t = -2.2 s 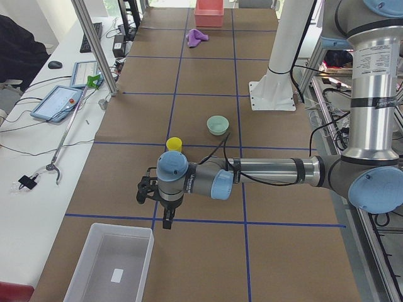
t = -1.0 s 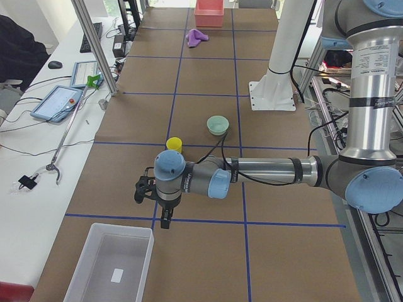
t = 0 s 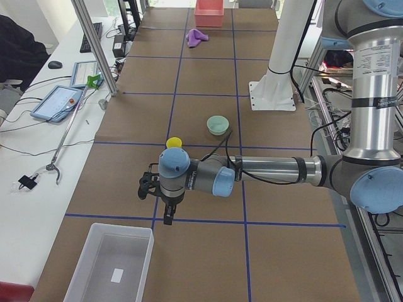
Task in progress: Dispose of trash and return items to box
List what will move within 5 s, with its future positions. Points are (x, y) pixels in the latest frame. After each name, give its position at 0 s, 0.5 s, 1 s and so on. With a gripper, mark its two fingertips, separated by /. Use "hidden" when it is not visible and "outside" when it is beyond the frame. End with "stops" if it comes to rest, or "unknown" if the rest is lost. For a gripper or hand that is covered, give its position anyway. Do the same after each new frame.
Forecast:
yellow cup: (174, 147) hidden hidden hidden hidden hidden (174, 147) (174, 145) (173, 144) (168, 147) (150, 161)
robot's left gripper: (169, 220)/(174, 198) (167, 217)/(172, 195) (166, 214)/(171, 192) (161, 194)/(165, 173) (167, 164)/(168, 146) (170, 158)/(170, 142) (169, 158)/(169, 142) (174, 157)/(174, 143) (174, 154)/(174, 149) (170, 148)/(170, 147) (152, 156)/(152, 156)

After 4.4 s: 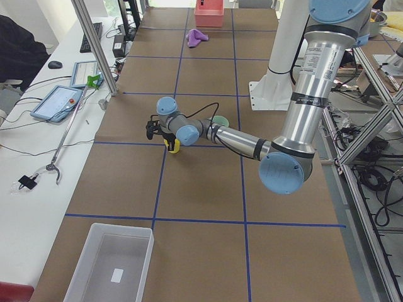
yellow cup: (172, 143) (154, 158) (136, 174) (126, 211) (118, 242) (125, 243) (131, 245) (135, 247) (135, 248) stops
robot's left gripper: (172, 149)/(172, 149) (157, 152)/(157, 151) (134, 183)/(134, 182) (118, 233)/(119, 232) (116, 252)/(116, 251) (128, 251)/(128, 251) (132, 253)/(132, 253) (133, 257)/(133, 253) (126, 269)/(128, 258) (99, 262)/(106, 234) (110, 198)/(112, 175)

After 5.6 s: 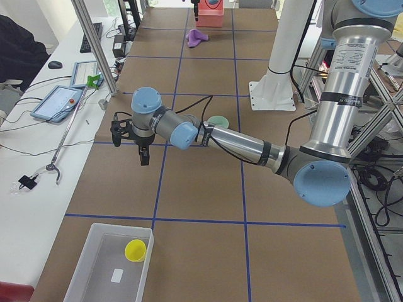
pale green bowl: (218, 125) hidden hidden hidden (218, 125) (218, 125) (218, 125) (217, 123) (214, 117) (211, 112) (183, 118)
purple cloth: (196, 38) (196, 38) (196, 38) (193, 34) (189, 29) (192, 23) (195, 16) (197, 12) (199, 9) (201, 6) (203, 8)
robot's left gripper: (143, 163)/(141, 144) (158, 160)/(155, 141) (168, 155)/(165, 137) (179, 148)/(178, 132) (195, 137)/(193, 123) (210, 133)/(209, 120) (217, 138)/(216, 126) (217, 139)/(216, 130) (219, 129)/(219, 129) (213, 120)/(213, 120) (196, 111)/(196, 111)
robot's right gripper: (197, 22)/(197, 18) (193, 33)/(192, 28) (194, 38)/(193, 34) (191, 35)/(191, 35) (188, 25)/(187, 25) (189, 14)/(189, 14) (194, 9)/(195, 8) (196, 6)/(196, 6) (197, 4)/(197, 4) outside outside

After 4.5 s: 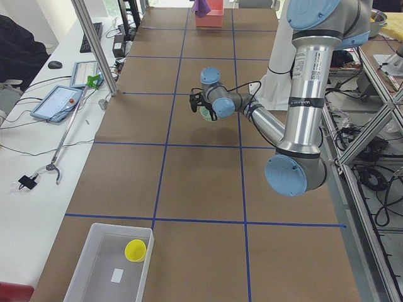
pale green bowl: (211, 111) (181, 118) (152, 124) (123, 131) hidden hidden hidden (99, 269) (103, 277) (107, 285) (110, 290)
purple cloth: (201, 6) (203, 8) (206, 10) (208, 13) stops
robot's left gripper: (213, 120)/(213, 119) (195, 111)/(195, 111) (162, 116)/(161, 116) (123, 143)/(123, 142) (109, 190)/(109, 189) (107, 251)/(107, 250) (107, 280)/(107, 280) (117, 274)/(117, 274) (124, 283)/(124, 282) (129, 288)/(116, 281) (125, 281)/(104, 266)

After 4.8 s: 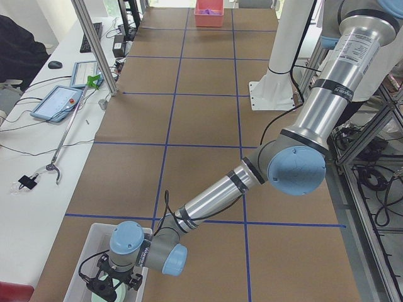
robot's left gripper: (129, 287)/(108, 274) (111, 263)/(92, 245) (102, 222)/(89, 200) (131, 205)/(127, 183) (156, 212)/(156, 190) (162, 211)/(162, 188) (168, 212)/(166, 190) (170, 214)/(168, 191) (170, 209)/(171, 187) (170, 214)/(171, 192) (170, 214)/(170, 192)
robot's right gripper: outside outside outside outside (200, 1)/outside (205, 3)/outside stops

